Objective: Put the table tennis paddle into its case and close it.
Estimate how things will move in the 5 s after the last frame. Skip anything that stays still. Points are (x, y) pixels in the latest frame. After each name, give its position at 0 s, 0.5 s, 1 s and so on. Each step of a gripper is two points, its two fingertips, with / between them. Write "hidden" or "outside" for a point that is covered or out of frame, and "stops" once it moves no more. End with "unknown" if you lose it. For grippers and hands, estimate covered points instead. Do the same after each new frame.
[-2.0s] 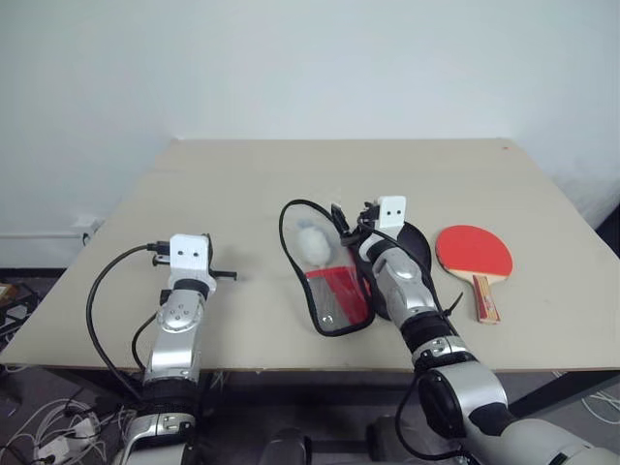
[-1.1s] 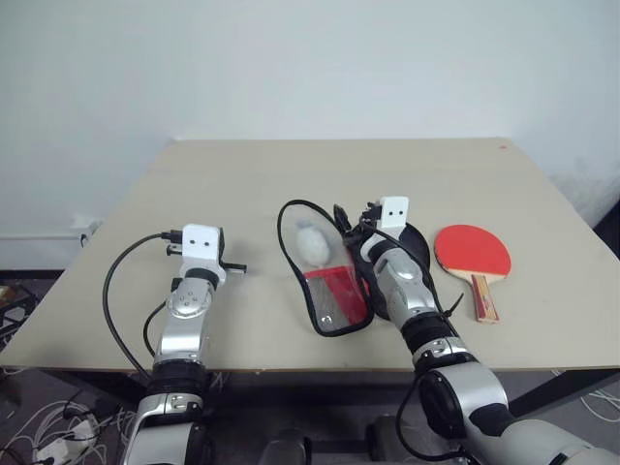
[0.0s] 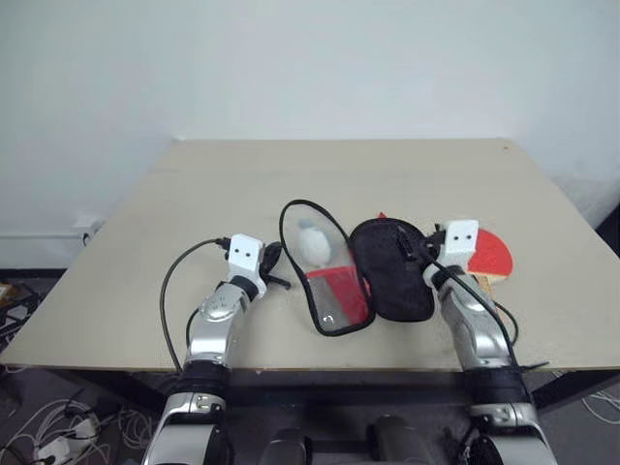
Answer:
left gripper: (277, 242)/(281, 244) (286, 248)/(290, 250) (292, 247)/(294, 249) (295, 248)/(298, 250) (297, 248)/(300, 251) (295, 248)/(298, 251) (287, 244)/(290, 246) (289, 251)/(291, 253) (293, 253)/(295, 256) (297, 256)/(299, 259) (301, 258)/(302, 261)
right gripper: (399, 227)/(437, 225) (434, 242)/(476, 240) (455, 263)/(495, 262) (469, 277)/(505, 277) (468, 289)/(503, 288) (466, 289)/(500, 288) (464, 286)/(497, 285) (462, 284)/(493, 282) (461, 283)/(489, 281) (464, 281)/(483, 278) (466, 277)/(480, 274)

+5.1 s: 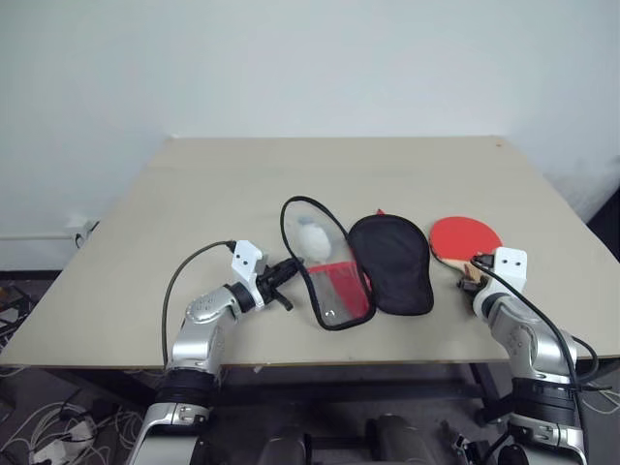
red table tennis paddle: (469, 255) (455, 213) (417, 227) (403, 247) (396, 253) (396, 256) stops
left gripper: (301, 259)/(303, 262) (303, 259)/(305, 262) (305, 259)/(307, 262) (308, 257)/(310, 260) (308, 257)/(310, 260) (308, 257)/(310, 259) (308, 256)/(310, 259) (311, 254)/(313, 257) (314, 253)/(316, 256) stops
right gripper: (467, 276)/(480, 273) (456, 245)/(469, 241) (427, 262)/(439, 256) (411, 275)/(423, 270) (404, 280)/(416, 276) (401, 281)/(416, 276) (394, 277)/(419, 273) (393, 258)/(428, 252) (403, 235)/(438, 229) (418, 239)/(454, 235) (439, 258)/(474, 264)

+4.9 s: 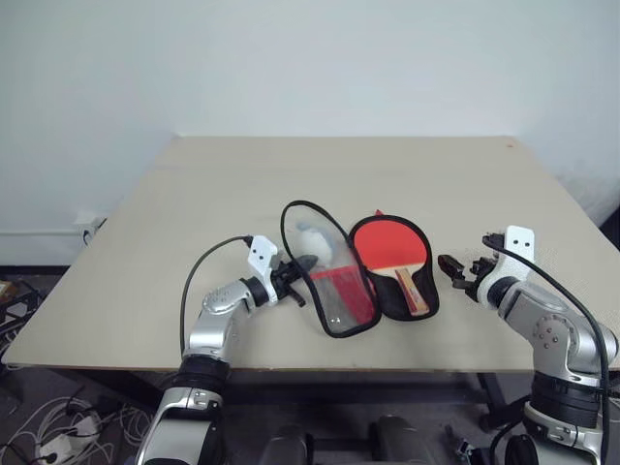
red and black paddle case: (359, 269) (359, 269) (359, 269) (359, 269) (359, 269) (359, 269) (362, 268) (385, 259) (398, 260) (396, 265) (396, 265)
left gripper: (316, 256)/(318, 259) (313, 258)/(316, 261) (310, 261)/(313, 265) (306, 264)/(310, 268) (307, 264)/(310, 268) (310, 264)/(313, 267) (323, 272)/(325, 276) (354, 256)/(355, 260) (389, 259)/(390, 262) (393, 262)/(394, 264) (387, 287)/(381, 293)
right gripper: (440, 257)/(475, 262) (435, 265)/(468, 270) (430, 275)/(461, 279) (424, 285)/(453, 288) (416, 286)/(442, 288) (426, 289)/(440, 287) (436, 264)/(461, 266) (442, 248)/(465, 253) (459, 234)/(484, 242) (460, 235)/(485, 243) (447, 239)/(471, 247)

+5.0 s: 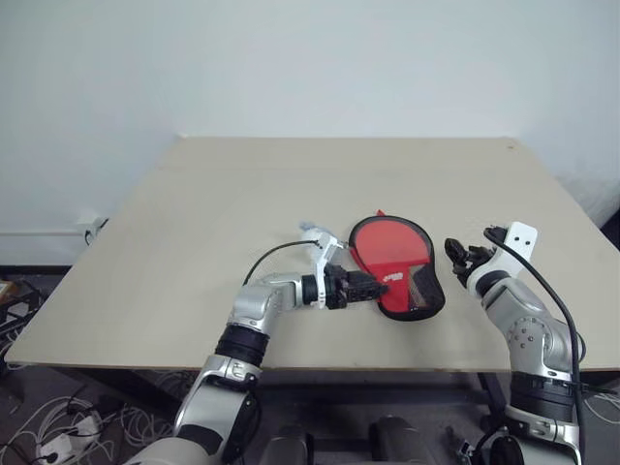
red table tennis paddle: (394, 259) (394, 259) (394, 259) (397, 259) (397, 260) (399, 261) (394, 262) (389, 270) (385, 282) (385, 291) (386, 297)
red and black paddle case: (396, 265) (396, 265) (398, 265) (399, 266) (399, 266) (400, 268) (396, 269) (391, 277) (387, 289) (387, 299) (387, 307)
blue and white plush zipper charm: (319, 243) (319, 243) (321, 242) (322, 242) (322, 242) (322, 243) (318, 244) (315, 247) (314, 250) (313, 256) (308, 265)
left gripper: (387, 287)/(381, 293) (385, 300)/(377, 302) (396, 295)/(387, 298) (402, 289)/(393, 294) (398, 295)/(391, 298) (392, 302)/(388, 304) (386, 305)/(383, 307) (378, 315)/(376, 317) (371, 330)/(368, 332) (373, 342)/(371, 344) (373, 353)/(370, 355)
right gripper: (447, 239)/(471, 247) (447, 244)/(471, 252) (445, 244)/(468, 252) (445, 244)/(469, 252) (444, 244)/(467, 252) (445, 243)/(468, 251) (444, 244)/(467, 252) (445, 245)/(470, 252) (451, 245)/(476, 251) (452, 251)/(477, 257) (447, 253)/(470, 260)

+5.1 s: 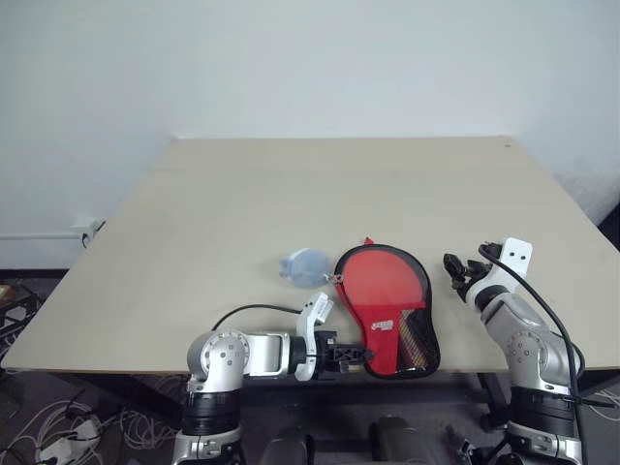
red table tennis paddle: (386, 298) (386, 301) (387, 309) (387, 316) (387, 320) stops
red and black paddle case: (387, 308) (387, 311) (389, 319) (390, 326) (390, 330) stops
left gripper: (373, 355)/(370, 357) (374, 358)/(371, 360) (375, 370)/(373, 372) (376, 378)/(373, 380) (377, 384)/(374, 386) (378, 386)/(374, 387) (381, 383)/(375, 385) (387, 377)/(376, 380) (380, 333)/(367, 335) (387, 295)/(367, 288) (380, 272)/(356, 263)
right gripper: (446, 254)/(469, 261) (443, 254)/(466, 261) (441, 259)/(464, 265) (439, 262)/(463, 267) (438, 262)/(462, 267) (438, 261)/(462, 267) (437, 259)/(461, 264) (436, 256)/(459, 262) (436, 249)/(459, 255) (438, 244)/(462, 250) (428, 250)/(447, 254)

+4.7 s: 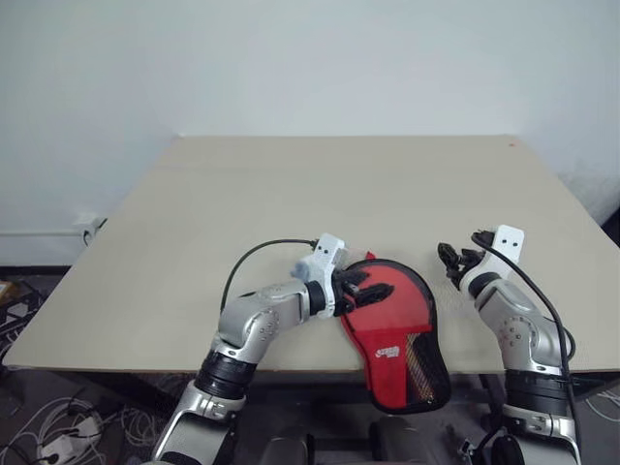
blue and white plush zipper charm: (315, 272) (315, 272) (315, 272) (315, 272) (314, 272) (313, 272) (313, 272) (315, 271) (319, 270) (319, 264) (324, 253)
left gripper: (394, 288)/(370, 275) (370, 262)/(347, 254) (347, 236)/(323, 233) (330, 218)/(307, 220) (319, 213)/(297, 215) (310, 225)/(289, 218) (318, 262)/(297, 243) (321, 276)/(308, 259) (322, 276)/(315, 266) (321, 268)/(317, 262) (326, 256)/(322, 251)
right gripper: (440, 243)/(463, 249) (420, 254)/(436, 257) (400, 266)/(409, 265) (384, 275)/(387, 272) (375, 278)/(378, 276) (372, 279)/(375, 276) (371, 277)/(374, 275) (372, 277)/(375, 275) (373, 278)/(375, 275) (372, 283)/(375, 280) (371, 287)/(373, 284)

